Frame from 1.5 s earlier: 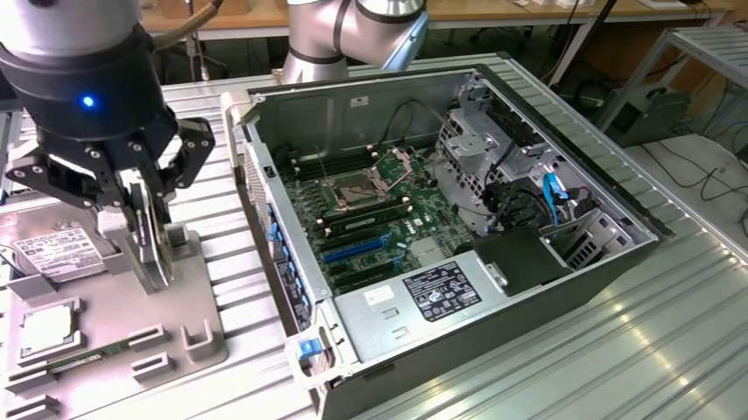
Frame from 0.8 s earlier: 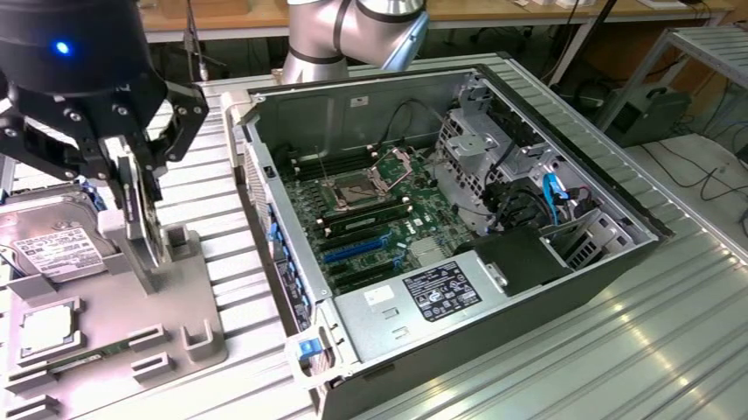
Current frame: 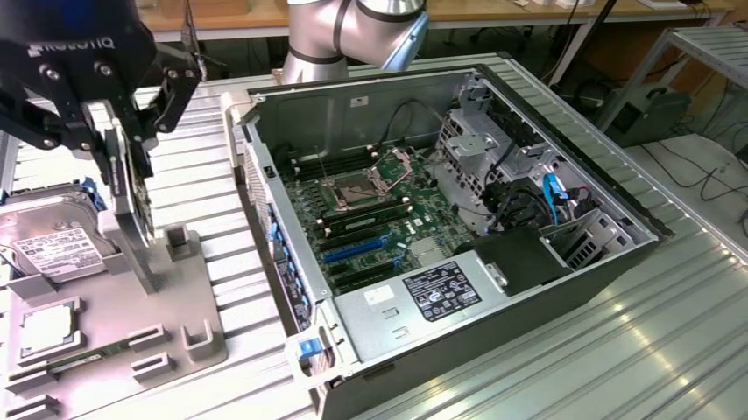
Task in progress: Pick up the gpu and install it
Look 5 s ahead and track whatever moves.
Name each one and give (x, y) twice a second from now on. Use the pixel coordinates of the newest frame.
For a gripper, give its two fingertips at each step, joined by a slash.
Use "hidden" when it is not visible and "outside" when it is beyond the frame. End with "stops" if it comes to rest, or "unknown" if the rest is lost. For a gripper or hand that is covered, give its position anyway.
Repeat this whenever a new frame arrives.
graphics card: (129, 178) (127, 171) (126, 163) (137, 158) (162, 154) (208, 147) (237, 144) (253, 143) (269, 142) (286, 142) (302, 140)
gripper: (140, 167)/(114, 171) (133, 150)/(105, 154) (135, 150)/(107, 154) (149, 148)/(122, 153) (181, 144)/(156, 149) (214, 140)/(191, 145) (250, 135)/(228, 139) (272, 134)/(251, 138) (285, 136)/(265, 140) (293, 134)/(274, 138) (303, 132)/(283, 136)

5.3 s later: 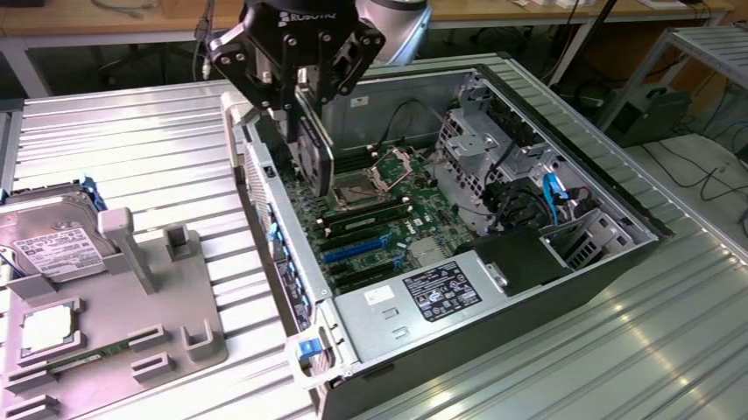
graphics card: (311, 139) (336, 135) (357, 132) (375, 128) (390, 124) (403, 121) (413, 117) (424, 115) (433, 113) (441, 112) (441, 112)
gripper: (312, 131)/(293, 135) (334, 128)/(317, 132) (356, 125)/(339, 129) (376, 122)/(360, 125) (391, 119)/(375, 123) (405, 117)/(390, 120) (416, 114)/(402, 117) (427, 112)/(413, 115) (434, 112)/(421, 115) (446, 111)/(432, 113) (446, 111)/(433, 113)

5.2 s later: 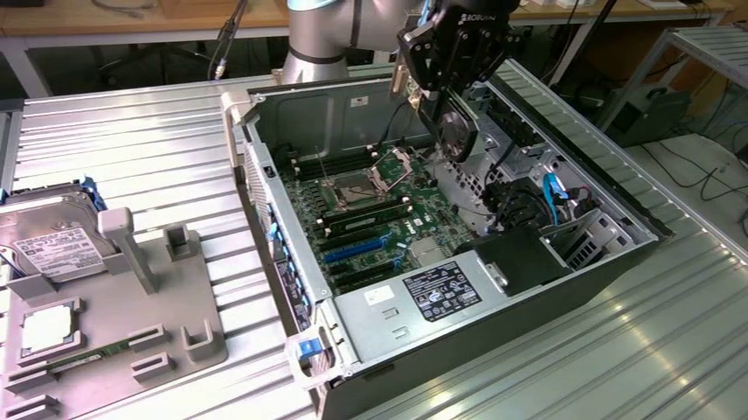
graphics card: (442, 112) (442, 112) (442, 112) (440, 111) (438, 110) (435, 108) (432, 107) (428, 106) (425, 105) stops

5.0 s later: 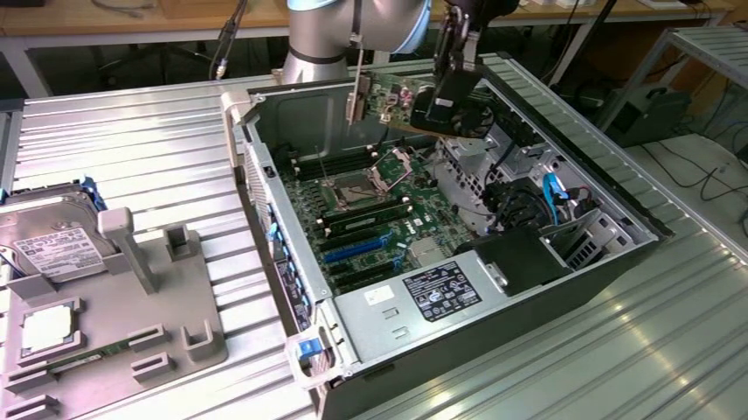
graphics card: (422, 104) (421, 105) (421, 106) (421, 107) (421, 108) (421, 109) (421, 110) (421, 111) (419, 114) (418, 117) (417, 122)

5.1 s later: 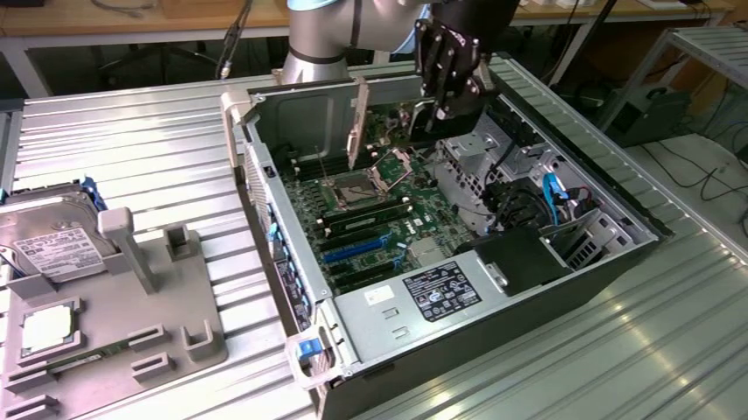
graphics card: (416, 124) (409, 132) (402, 139) (396, 145) (389, 152) (383, 156) (377, 162) (372, 168) (368, 174) (369, 181) (370, 188)
gripper: (426, 117)/(433, 127) (421, 124)/(428, 134) (410, 132)/(417, 142) (402, 138)/(408, 148) (397, 143)/(403, 154) (390, 150)/(397, 160) (386, 156)/(392, 166) (382, 160)/(388, 171) (379, 165)/(385, 176) (381, 172)/(387, 183) (380, 177)/(387, 188)

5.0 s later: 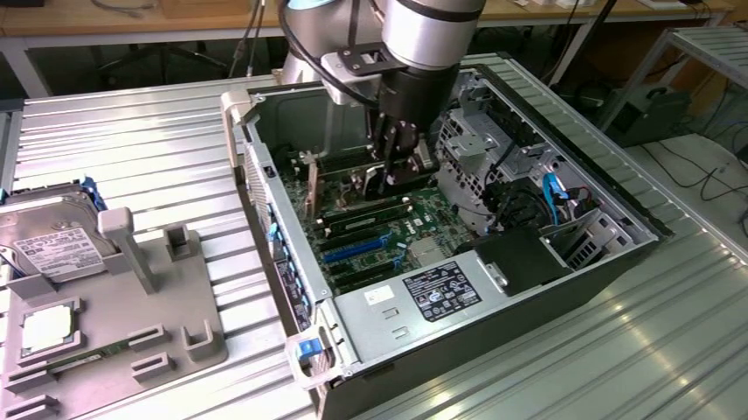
graphics card: (370, 188) (368, 194) (366, 200) (366, 204) (366, 209) (364, 214) (362, 220) (361, 224) (360, 226) stops
gripper: (380, 177)/(387, 188) (375, 183)/(381, 194) (375, 188)/(381, 199) (378, 196)/(384, 207) (377, 200)/(383, 211) (375, 207)/(381, 217) (372, 212)/(377, 223) (371, 217)/(377, 228) (368, 221)/(374, 232) stops

